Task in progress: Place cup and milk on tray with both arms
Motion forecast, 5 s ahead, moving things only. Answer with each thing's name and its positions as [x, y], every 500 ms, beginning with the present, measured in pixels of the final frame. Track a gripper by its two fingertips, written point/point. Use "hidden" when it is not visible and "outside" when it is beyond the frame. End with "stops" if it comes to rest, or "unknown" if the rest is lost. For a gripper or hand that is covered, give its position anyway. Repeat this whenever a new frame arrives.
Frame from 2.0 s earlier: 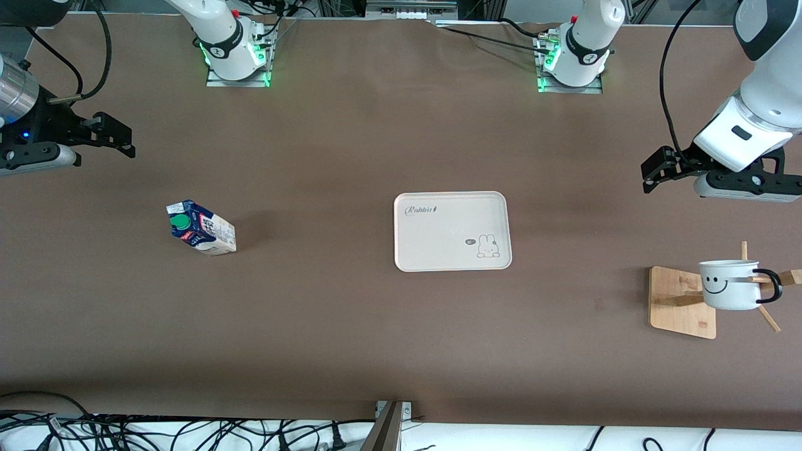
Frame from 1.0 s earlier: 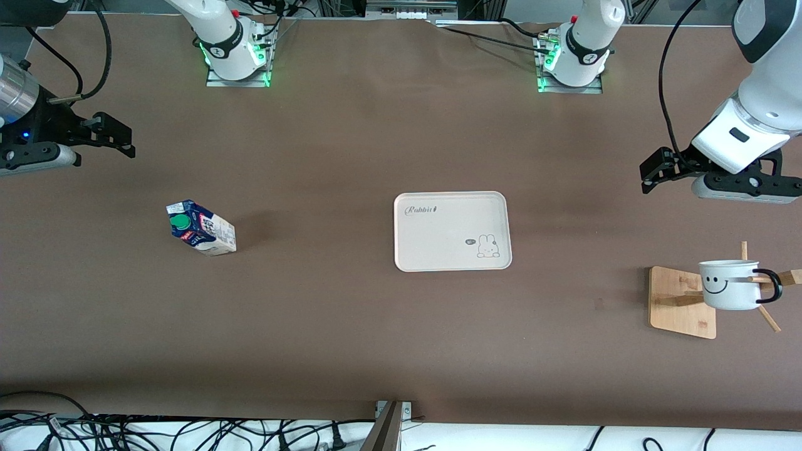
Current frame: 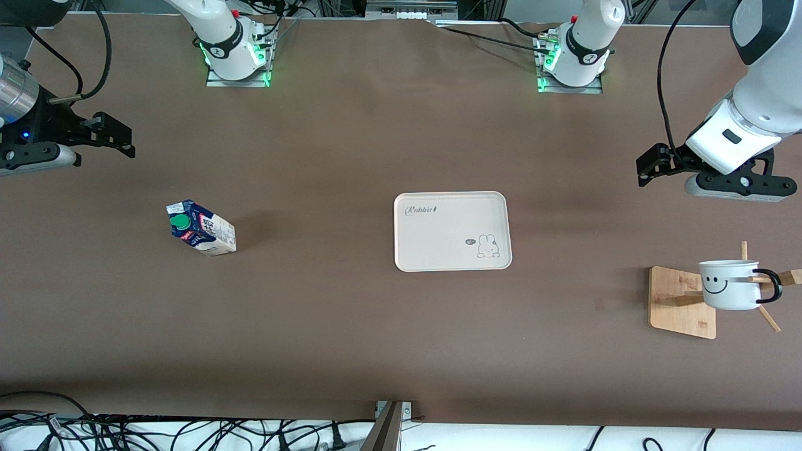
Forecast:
robot's left gripper: [641, 182]/[692, 187] [648, 200]/[698, 203] [663, 228]/[711, 228] [669, 247]/[710, 231] [677, 255]/[712, 239] [695, 263]/[726, 247] [694, 271]/[716, 253] [703, 285]/[719, 269] [708, 285]/[714, 280] stops
robot's right gripper: [82, 161]/[131, 154] [81, 161]/[131, 154] [81, 161]/[131, 154] [81, 161]/[131, 154] [81, 161]/[130, 154] [81, 161]/[130, 154] [81, 161]/[130, 154] [81, 161]/[130, 154] [81, 162]/[131, 154] [109, 183]/[154, 175] [147, 220]/[187, 213]

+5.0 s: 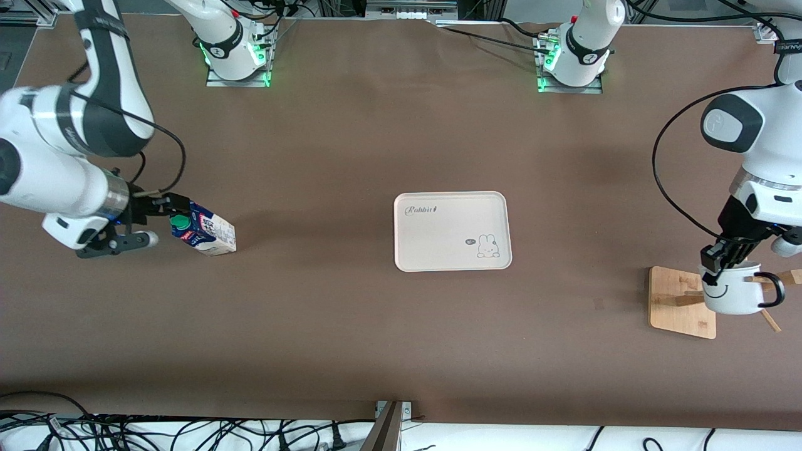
blue and white milk carton: [202, 228] [202, 228] [202, 228] [201, 229] [200, 230] [200, 231] [204, 229] [216, 226] [229, 225] [238, 223] [279, 216]
white smiley mug: [737, 289] [696, 277] [621, 218] [558, 183] [514, 182] [483, 186] [492, 203] stops
robot's left gripper: [710, 283]/[712, 282] [668, 266]/[672, 266] [598, 203]/[601, 204] [550, 159]/[553, 159] [478, 165]/[481, 165] [467, 181]/[470, 181] [473, 201]/[476, 201] [477, 205]/[480, 204] [475, 204]/[483, 203] [468, 208]/[498, 204] [480, 198]/[517, 195]
robot's right gripper: [145, 220]/[186, 212] [160, 226]/[198, 219] [169, 224]/[204, 217] [175, 223]/[200, 218] [177, 223]/[198, 219] [168, 223]/[190, 218] [172, 219]/[193, 215] [187, 218]/[209, 214] [204, 215]/[226, 212] [208, 214]/[230, 211] [248, 203]/[271, 202]

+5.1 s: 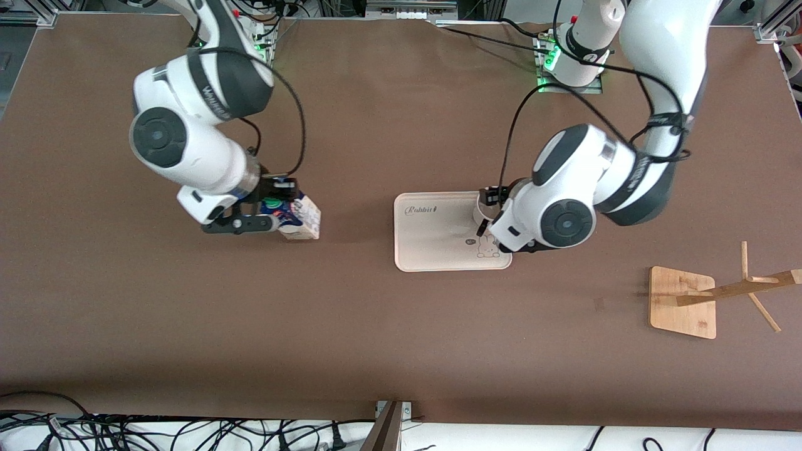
blue and white milk carton: [292, 214] [360, 204] [409, 199] [418, 208] stops
robot's left gripper: [490, 191]/[529, 188] [541, 187]/[584, 183] [581, 187]/[625, 191] [646, 169]/[696, 176] [658, 161]/[709, 166] [655, 161]/[706, 164] [658, 158]/[708, 160] [660, 158]/[711, 160] [657, 159]/[707, 161] [656, 160]/[705, 162] [651, 166]/[701, 169]
robot's right gripper: [266, 200]/[289, 199] [344, 186]/[367, 188] [397, 182]/[419, 185] [407, 195]/[428, 197] [403, 205]/[425, 205] [404, 208]/[427, 208] [398, 207]/[436, 207] [344, 209]/[387, 214] [215, 190]/[261, 194] [123, 141]/[171, 142] [110, 140]/[157, 138]

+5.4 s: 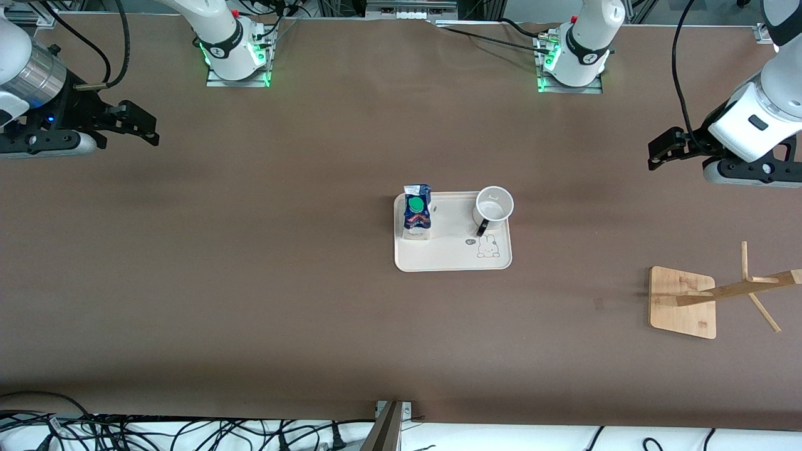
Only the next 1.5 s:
robot's right gripper: [107, 144]/[155, 142] [95, 150]/[144, 148] [88, 150]/[138, 147] [88, 151]/[138, 149]

